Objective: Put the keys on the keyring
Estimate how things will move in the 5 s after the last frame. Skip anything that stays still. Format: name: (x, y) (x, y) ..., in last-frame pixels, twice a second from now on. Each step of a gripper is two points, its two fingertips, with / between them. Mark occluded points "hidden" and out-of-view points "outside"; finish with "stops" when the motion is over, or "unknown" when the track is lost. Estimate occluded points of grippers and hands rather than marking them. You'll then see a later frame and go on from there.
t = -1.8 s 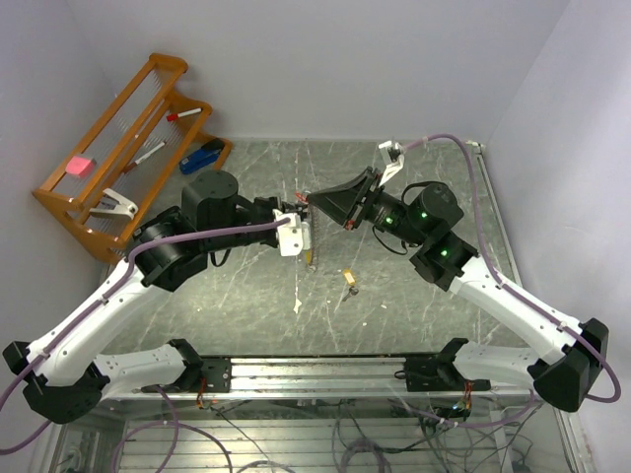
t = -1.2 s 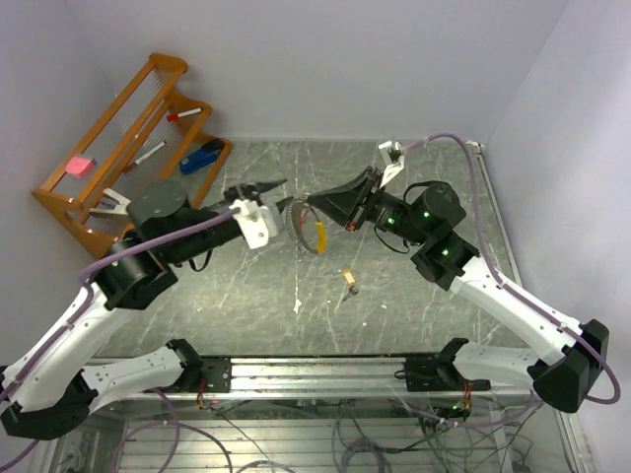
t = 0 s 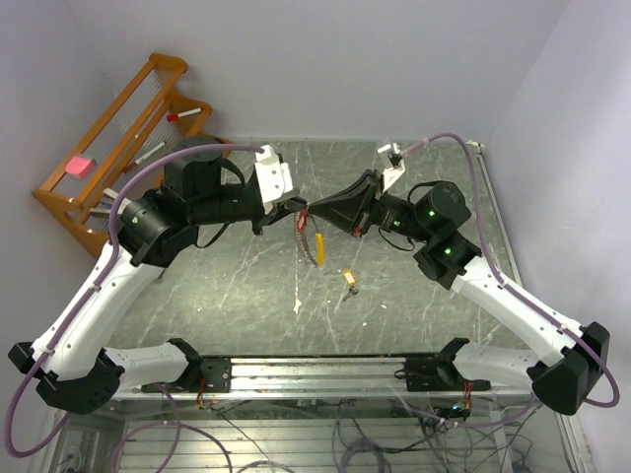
large metal keyring with yellow grip: (310, 238) (314, 245) (319, 249) (328, 247) (333, 242) (328, 240) (324, 241) (324, 239) (325, 237) (327, 237) (331, 241)
key with red tag: (302, 219) (306, 228) (311, 237) (318, 239) (320, 235) (316, 231) stops
robot's left gripper: (307, 205)/(307, 205) (307, 211)/(307, 211) (310, 221)/(310, 221) (314, 234)/(314, 239) (313, 230)/(313, 232) (310, 224)/(310, 227) (310, 217)/(311, 219) (314, 221)/(314, 224) (317, 223)/(317, 226) (306, 208)/(307, 212) (311, 209)/(314, 218)

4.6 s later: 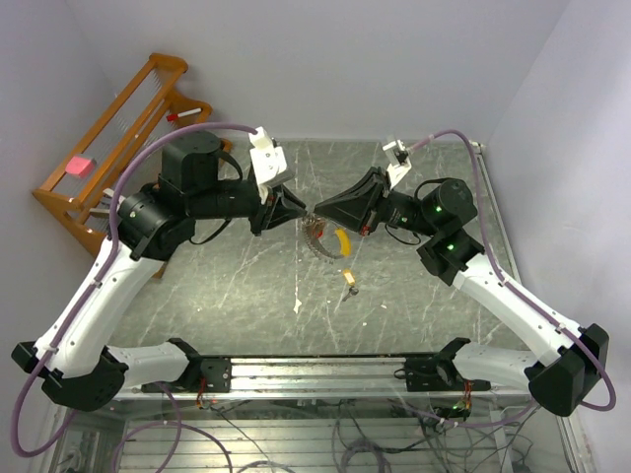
large metal keyring with yellow grip: (326, 237) (332, 241) (327, 242) (324, 242) (327, 247) (326, 252) (321, 244) stops
key with red tag: (318, 229) (316, 229) (314, 228) (313, 229) (316, 235) (315, 243) (312, 238) (312, 235) (312, 237) (313, 242) (317, 242)
robot's left gripper: (305, 206)/(307, 211) (312, 209)/(314, 218) (316, 210)/(318, 216) (317, 214)/(317, 214) (318, 218)/(318, 218) (314, 236)/(314, 236) (309, 227)/(309, 227) (307, 227)/(307, 227) (308, 227)/(308, 227) (309, 236)/(309, 236) (315, 239)/(315, 239)
robot's right gripper: (315, 207)/(315, 206) (315, 206)/(315, 205) (315, 205)/(315, 204) (315, 207)/(315, 206) (328, 201)/(334, 181) (335, 214)/(346, 204) (332, 237)/(337, 235) (328, 240)/(336, 237) (317, 245)/(323, 246) (315, 235)/(322, 236) (313, 235)/(320, 236)

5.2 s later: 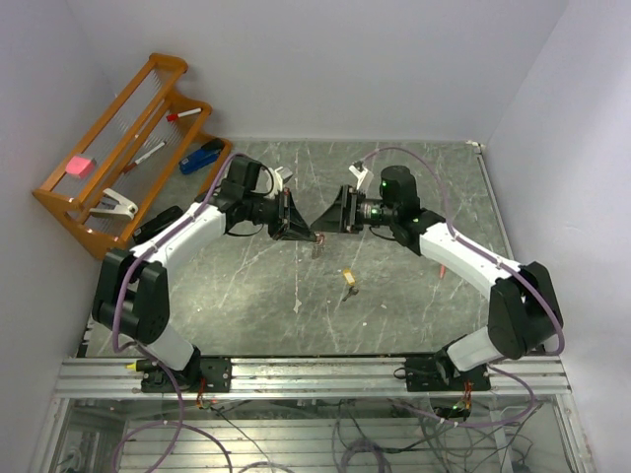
large metal keyring with yellow grip: (318, 243) (324, 249) (325, 244) (328, 237) (329, 232) (322, 236) (324, 240) (331, 240) (337, 239) (342, 241) (348, 248)
key with red tag: (319, 240) (320, 242) (323, 237) (324, 233) (325, 230) (322, 234) (320, 236) (327, 234) (334, 236) (338, 240) (345, 244)
robot's left gripper: (316, 239)/(316, 239) (316, 233)/(316, 233) (317, 229)/(317, 229) (320, 222)/(320, 222) (320, 223)/(320, 223) (322, 225)/(322, 225) (322, 225)/(322, 225) (328, 226)/(328, 226) (330, 227)/(330, 227) (334, 236)/(334, 236) (340, 243)/(340, 243)
robot's right gripper: (312, 226)/(319, 227) (334, 227)/(338, 226) (330, 250)/(333, 247) (330, 251)/(338, 245) (326, 240)/(335, 233) (315, 238)/(321, 232) (320, 237)/(324, 233) (329, 234)/(333, 230) (334, 234)/(341, 227) (337, 236)/(344, 229) (346, 242)/(351, 236)

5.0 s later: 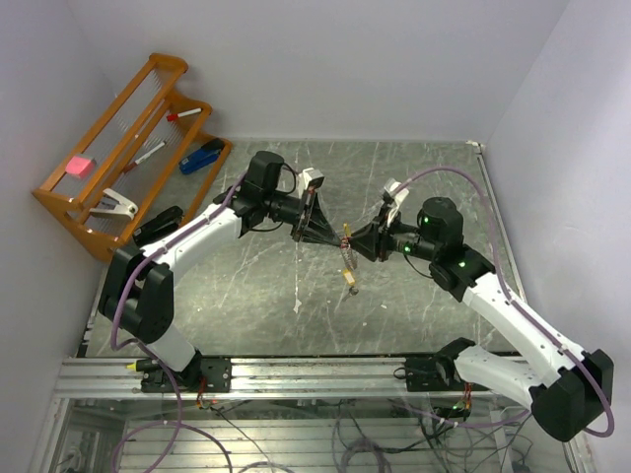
robot's right gripper: (346, 241)/(350, 236) (353, 241)/(358, 233) (350, 248)/(354, 240) (351, 254)/(356, 246) (347, 250)/(352, 242) (349, 244)/(351, 241) (352, 240)/(353, 238) (360, 244)/(377, 226) (355, 249)/(374, 230) (357, 230)/(360, 228) (358, 233)/(371, 221)

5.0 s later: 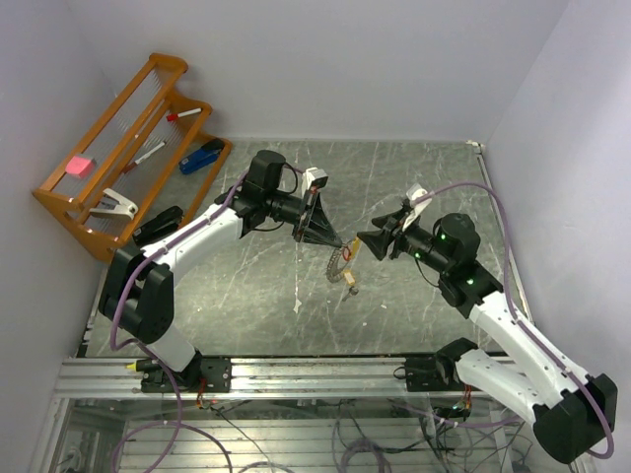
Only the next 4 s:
large metal keyring with yellow grip: (342, 259) (354, 247) (353, 253) (348, 255) (355, 241) (359, 230) (354, 240) (344, 247) (333, 258)
key with red tag: (346, 253) (350, 246) (351, 250) (344, 243) (346, 228) (338, 211) (330, 229) (326, 234) (312, 235)
robot's left gripper: (342, 244)/(342, 244) (342, 242)/(342, 242) (344, 243)/(344, 243) (340, 236)/(340, 236) (332, 235)/(334, 231) (304, 208)/(311, 187) (268, 170)/(278, 154) (249, 168)/(268, 159) (236, 163)/(259, 158)
robot's right gripper: (358, 232)/(370, 220) (362, 251)/(376, 236) (351, 246)/(363, 230) (350, 241)/(353, 237) (358, 231)/(362, 227) (362, 203)/(364, 202) (346, 222)/(347, 222) (341, 232)/(352, 223) (362, 210)/(394, 198)

